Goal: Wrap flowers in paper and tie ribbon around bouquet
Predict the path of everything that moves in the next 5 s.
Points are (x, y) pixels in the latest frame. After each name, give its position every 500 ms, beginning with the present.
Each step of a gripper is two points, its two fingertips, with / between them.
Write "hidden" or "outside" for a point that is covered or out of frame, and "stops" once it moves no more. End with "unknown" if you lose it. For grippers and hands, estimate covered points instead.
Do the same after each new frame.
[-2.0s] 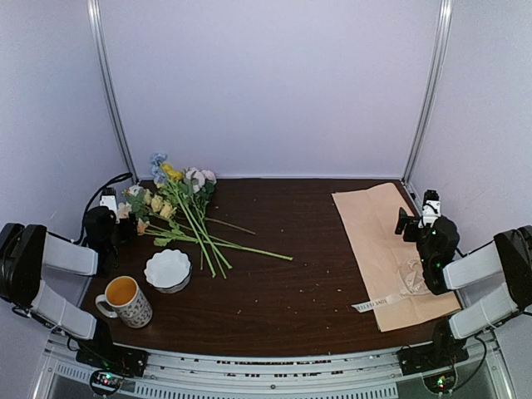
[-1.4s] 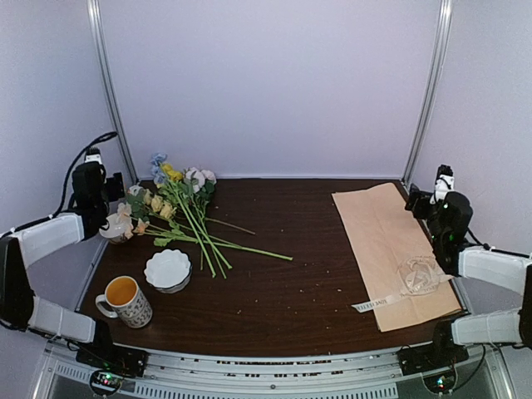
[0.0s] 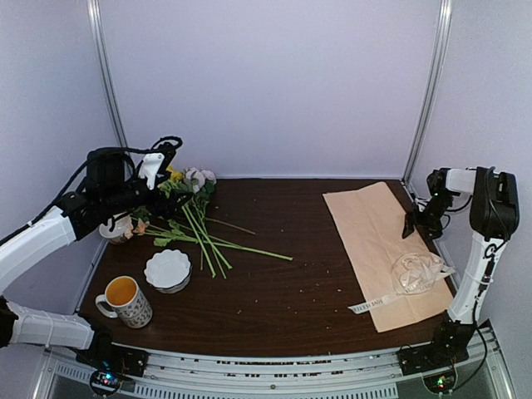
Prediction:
peach and green wrapping paper: (386, 255) (368, 258) (367, 258) (359, 260) (350, 254) (331, 206) (307, 142) (275, 135) (267, 201) (270, 245) (270, 244)
white printed ribbon: (412, 278) (401, 278) (400, 279) (395, 279) (386, 274) (384, 268) (384, 262) stops
robot's left gripper: (172, 175)/(192, 195) (172, 179)/(191, 200) (171, 177)/(190, 199) (171, 177)/(190, 199) (170, 175)/(189, 198) (166, 174)/(186, 197) (164, 174)/(185, 197) (157, 172)/(180, 192) stops
robot's right gripper: (404, 237)/(423, 241) (398, 231)/(398, 231) (386, 220)/(407, 230) (370, 226)/(380, 231) (365, 228)/(365, 228) (405, 107)/(405, 107) (352, 93)/(352, 93) (302, 119)/(302, 119) (310, 182)/(316, 184) (269, 220)/(295, 207) (275, 313)/(282, 283)

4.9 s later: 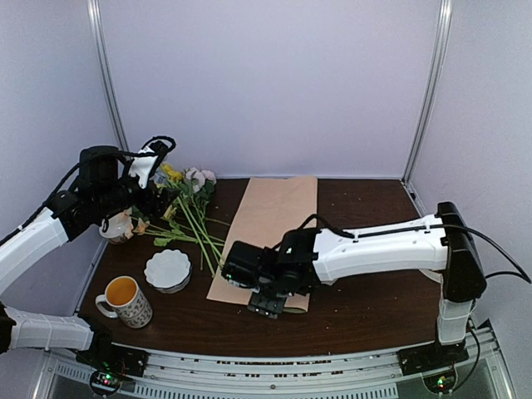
peach and green wrapping paper: (270, 245) (270, 240) (270, 234) (290, 231) (316, 229) (332, 228) (332, 218) (332, 196) (334, 185) (342, 192) (349, 196)
robot's left gripper: (156, 172)/(179, 192) (157, 172)/(180, 192) (158, 173)/(181, 193) (161, 173)/(183, 194) (165, 174)/(185, 196) (165, 174)/(185, 195) (187, 185)/(203, 207) (216, 161)/(228, 197) (234, 153)/(236, 195) (254, 202)/(249, 251) (285, 225)/(296, 268)
robot's right gripper: (263, 302)/(274, 272) (289, 306)/(292, 284) (292, 281)/(292, 281) (319, 197)/(319, 197) (354, 185)/(354, 185) (405, 228)/(405, 229) (386, 189)/(386, 189) (362, 130)/(362, 130) (378, 119)/(379, 119) (366, 114)/(366, 114) (374, 104)/(374, 104)

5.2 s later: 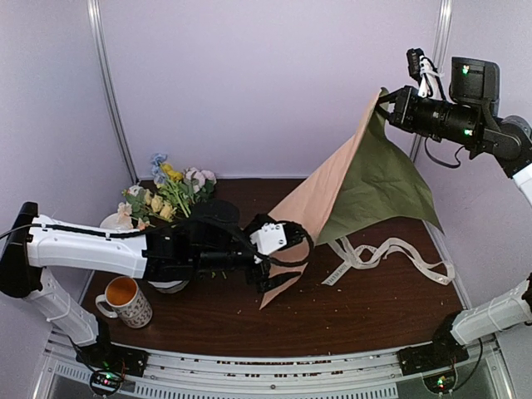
peach and green wrapping paper: (351, 195) (363, 185) (378, 179) (378, 172) (366, 186) (331, 186) (297, 196) (280, 204) (276, 205) (274, 206) (272, 205)
robot's left gripper: (288, 231)/(299, 273) (298, 228)/(314, 268) (310, 246)/(312, 250) (269, 213)/(269, 213) (247, 225)/(247, 225) (239, 166)/(239, 166) (230, 182)/(230, 182) (229, 192)/(229, 192) (228, 195)/(228, 195) stops
robot's right gripper: (375, 103)/(375, 103) (386, 96)/(387, 96) (393, 95)/(393, 95) (443, 88)/(443, 88) (441, 105)/(441, 105) (381, 104)/(381, 104) (353, 148)/(376, 150) (380, 206)/(401, 216) (342, 241)/(357, 243) (364, 250)/(371, 252) (412, 220)/(420, 224)

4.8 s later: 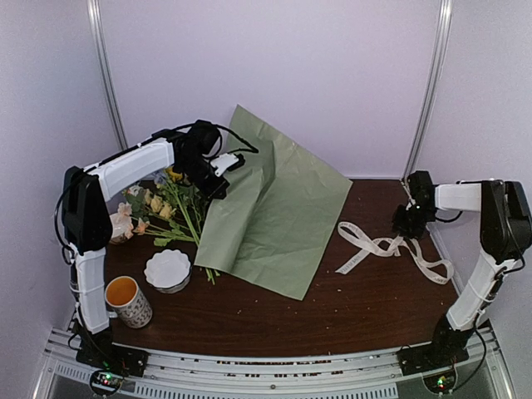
peach and green wrapping paper: (273, 206) (270, 203) (269, 201) (270, 204) (268, 205) (264, 205) (263, 204) (263, 204) (260, 204) stops
robot's left gripper: (225, 197)/(225, 197) (225, 193)/(225, 193) (225, 184)/(225, 184) (225, 188)/(225, 188) (225, 188)/(225, 188) stops
robot's right gripper: (394, 230)/(400, 234) (369, 191)/(380, 198) (330, 259)/(345, 267) (318, 267)/(333, 277) (310, 262)/(327, 273) (299, 258)/(312, 270) (304, 257)/(320, 269) (313, 236)/(330, 249) (300, 227)/(312, 241) (303, 230)/(315, 243) (303, 237)/(312, 246)

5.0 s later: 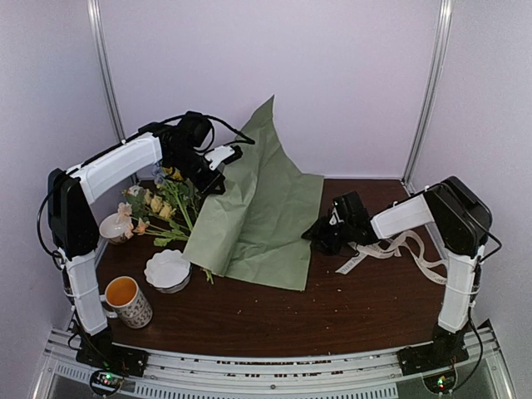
peach and green wrapping paper: (257, 205) (257, 204) (259, 205) (259, 206) (263, 215) (289, 236) (316, 256) (322, 262) stops
blue flower: (182, 205) (182, 205) (182, 205) (182, 205) (182, 205) (182, 205) (182, 205) (182, 205) (182, 206) (188, 204) (221, 161)
robot's left gripper: (224, 192)/(224, 192) (224, 192)/(224, 192) (224, 192)/(224, 192) (224, 192)/(224, 192) (222, 191)/(222, 191) (235, 198)/(235, 198) (243, 199)/(256, 218) (181, 184)/(185, 184) (178, 210)/(186, 209) (186, 209)/(187, 208) (173, 168)/(174, 168)
robot's right gripper: (303, 236)/(311, 245) (304, 233)/(309, 237) (307, 239)/(314, 244) (310, 245)/(314, 248) (325, 236)/(325, 236) (373, 262)/(373, 262) (406, 266)/(421, 274) (398, 241)/(418, 248) (388, 241)/(407, 246) (384, 242)/(404, 248) (380, 242)/(399, 247)

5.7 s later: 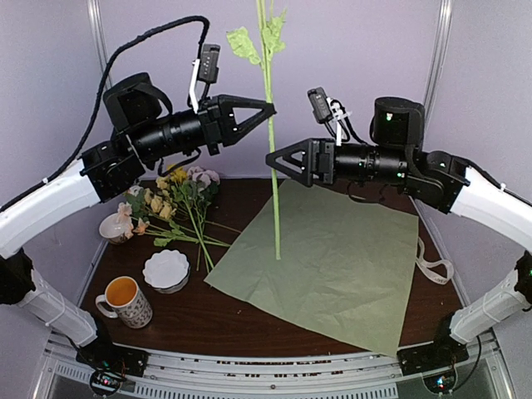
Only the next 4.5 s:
blue flower: (269, 96) (289, 134) (322, 218) (329, 230) stops
yellow flower: (190, 213) (190, 213) (190, 213) (191, 213) (191, 214) (192, 213) (191, 212) (190, 214) (199, 179) (212, 131)
robot's left gripper: (272, 107)/(272, 107) (267, 116)/(284, 122) (177, 166)/(202, 166) (178, 203)/(193, 202) (191, 215)/(198, 215) (193, 214)/(193, 214) (185, 192)/(186, 192) (189, 222)/(196, 220) (191, 216)/(191, 216) (181, 145)/(181, 145)
robot's right gripper: (268, 158)/(284, 155) (289, 164)/(290, 164) (328, 239)/(330, 239) (333, 238)/(350, 235) (336, 239)/(354, 235) (337, 240)/(355, 236) (338, 237)/(356, 233) (339, 236)/(357, 232) (339, 235)/(357, 231) (299, 215)/(317, 210)

